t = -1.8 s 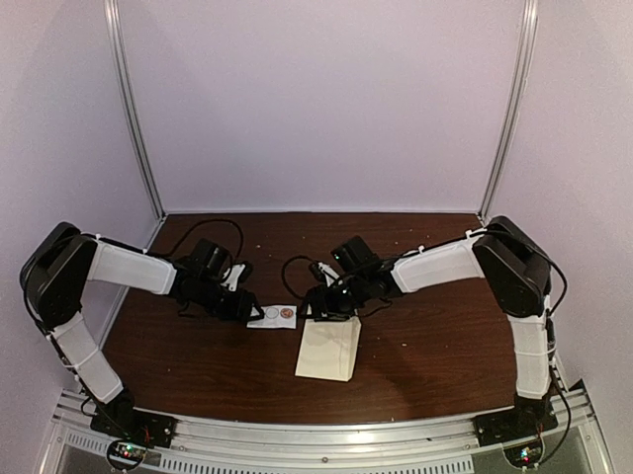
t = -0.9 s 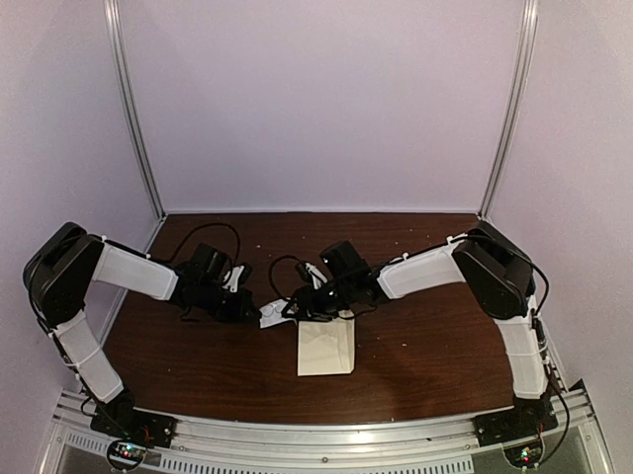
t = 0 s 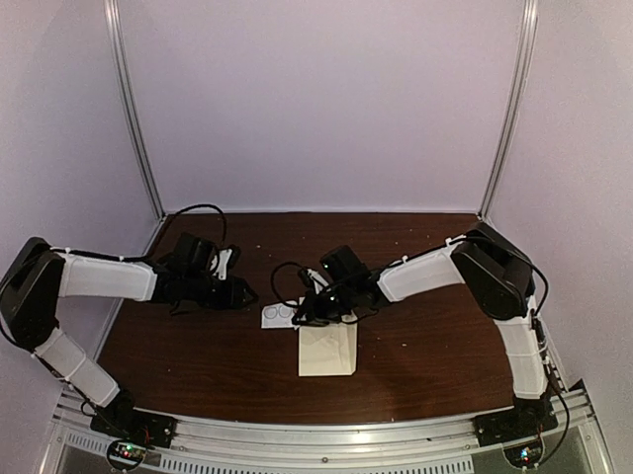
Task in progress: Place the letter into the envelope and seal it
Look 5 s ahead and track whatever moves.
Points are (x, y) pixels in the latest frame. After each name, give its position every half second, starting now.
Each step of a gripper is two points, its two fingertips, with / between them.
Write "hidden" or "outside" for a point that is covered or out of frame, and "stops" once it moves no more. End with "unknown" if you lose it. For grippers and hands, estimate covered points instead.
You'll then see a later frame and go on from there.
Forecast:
white sticker backing sheet: (285, 315) (281, 267) (291, 280) (297, 294) (291, 272) (299, 274) (303, 281) (306, 288) (306, 292) (305, 288) (305, 283)
round copper seal sticker: hidden hidden hidden hidden (305, 257) (314, 260) (319, 269) (322, 276) (322, 279) (322, 275) (321, 271)
robot's left gripper: (244, 299)/(257, 298) (245, 245)/(260, 251) (291, 273)/(297, 281) (300, 289)/(301, 289) (286, 265)/(286, 265) (294, 274)/(294, 275) (300, 284)/(300, 285) (301, 286)/(301, 287) (301, 287)/(301, 287) (301, 285)/(301, 285) (301, 282)/(301, 282)
robot's right gripper: (294, 321)/(294, 321) (295, 277)/(295, 277) (313, 298)/(313, 298) (316, 303)/(323, 297) (332, 267)/(342, 271) (336, 233)/(344, 232) (329, 263)/(333, 261) (329, 268)/(330, 267) (328, 270)/(329, 269) (329, 269)/(331, 267) (336, 261)/(340, 258)

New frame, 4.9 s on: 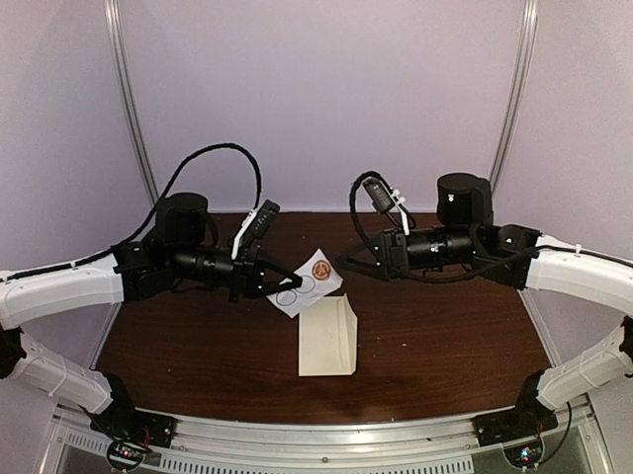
white sticker backing sheet: (305, 283) (305, 284) (305, 285) (305, 285) (305, 284) (305, 287) (294, 295) (246, 303) (234, 329) (234, 336) (234, 336)
round copper seal sticker: (321, 271) (321, 272) (321, 273) (321, 273) (321, 273) (321, 274) (322, 273) (338, 257) (358, 258) (376, 255) (400, 266)
robot's left gripper: (301, 282)/(301, 282) (301, 283)/(301, 283) (301, 284)/(301, 284) (301, 284)/(301, 284) (301, 284)/(301, 284) (302, 283)/(302, 283) (301, 290)/(301, 290) (239, 296)/(239, 296) (198, 304)/(221, 298) (207, 283)/(229, 281) (303, 293)/(339, 296)
robot's right gripper: (336, 262)/(339, 259) (331, 264)/(333, 262) (329, 268)/(331, 266) (327, 270)/(328, 269) (327, 270)/(327, 270) (326, 271)/(326, 271) (326, 271)/(326, 271) (348, 251)/(348, 251) (365, 254)/(365, 254) (387, 253)/(387, 253) (406, 263)/(406, 263)

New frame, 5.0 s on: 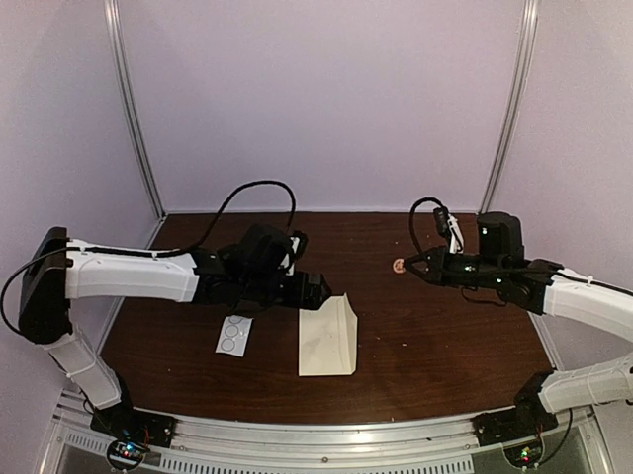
cream envelope: (327, 336) (327, 336) (327, 336) (321, 335) (329, 343) (340, 352) (351, 362) stops
round copper seal sticker: (400, 266) (403, 268) (404, 270) (403, 274) (403, 277) (404, 279) (405, 281) (406, 291) (406, 291) (400, 301) (382, 318)
robot's left gripper: (296, 289)/(330, 292) (326, 319)/(362, 327) (327, 325)/(357, 331) (319, 335)/(341, 340) (314, 337)/(330, 341) (326, 344)/(335, 352) (346, 365)/(352, 379) (355, 336)/(365, 353) (362, 367)/(367, 374) (348, 369)/(353, 376) (343, 374)/(346, 379)
robot's right gripper: (405, 263)/(405, 263) (409, 266)/(409, 266) (410, 268)/(410, 268) (408, 271)/(408, 271) (405, 276)/(405, 276) (403, 278)/(403, 278) (409, 278)/(409, 278) (411, 288)/(411, 288) (412, 287)/(412, 287) (407, 297)/(407, 297) (386, 318)/(386, 318)

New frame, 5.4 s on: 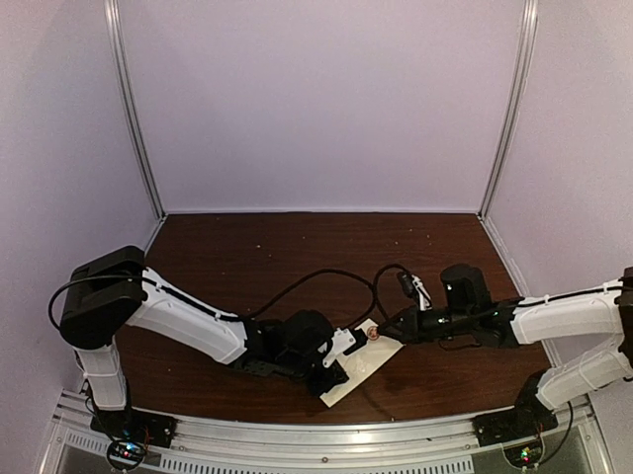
round copper seal sticker: (373, 333) hidden (354, 346) (363, 338) (359, 345) (354, 352) (350, 353) (349, 357) stops
robot's left gripper: (343, 374)/(346, 379) (343, 374)/(345, 378) (339, 374)/(342, 377) (337, 374)/(339, 377) (337, 374)/(339, 377) (337, 374)/(339, 377) (337, 374)/(339, 377) (337, 374)/(339, 377) (337, 373)/(339, 377) (338, 361)/(342, 365) (348, 353)/(350, 354)
robot's right gripper: (377, 331)/(377, 331) (359, 347)/(359, 347) (356, 342)/(356, 342) (369, 334)/(369, 334) (364, 346)/(364, 346) (359, 349)/(359, 349) (355, 350)/(355, 350) (355, 355)/(355, 355) stops

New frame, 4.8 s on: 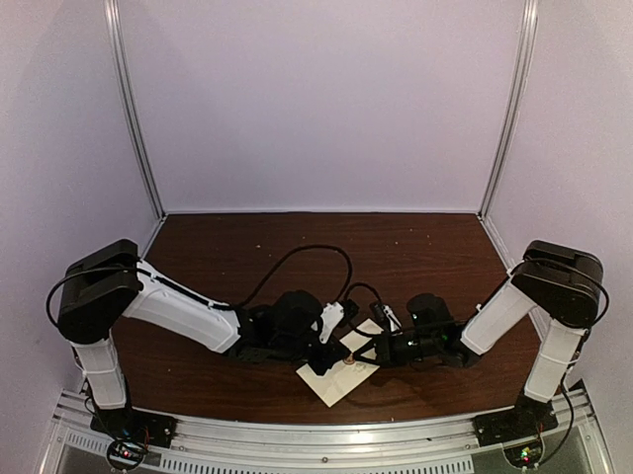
robot's left gripper: (347, 352)/(349, 353) (351, 354)/(352, 355) (351, 358)/(352, 359) (351, 359)/(351, 359) (351, 359)/(351, 359) (351, 359)/(351, 359) (351, 359)/(351, 359) (351, 358)/(351, 358) (345, 335)/(349, 337) (325, 350)/(328, 353) (330, 357)/(333, 359)
robot's right gripper: (354, 356)/(354, 356) (354, 356)/(354, 356) (354, 356)/(354, 356) (354, 349)/(359, 350) (359, 345)/(359, 345) (353, 350)/(353, 350) (354, 351)/(354, 351) (361, 352)/(361, 352) (361, 343)/(361, 343) (351, 351)/(351, 351) (353, 354)/(353, 354)

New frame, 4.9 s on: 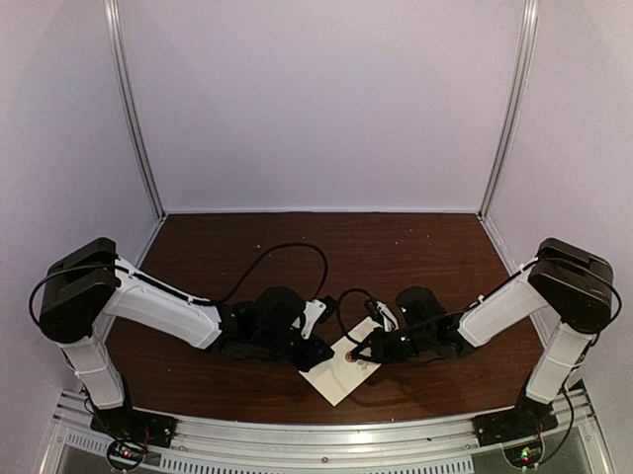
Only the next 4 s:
robot's left gripper: (329, 352)/(332, 354) (328, 363)/(330, 364) (328, 362)/(329, 363) (328, 362)/(329, 363) (322, 330)/(340, 340) (245, 247)/(274, 249) (127, 261)/(159, 252) (134, 269)/(168, 267) (138, 257)/(172, 256)
robot's right gripper: (352, 355)/(352, 355) (354, 353)/(354, 353) (358, 353)/(358, 353) (360, 353)/(360, 353) (357, 332)/(374, 334) (387, 258)/(416, 263) (484, 240)/(513, 253) (502, 255)/(533, 269) (494, 252)/(526, 264)

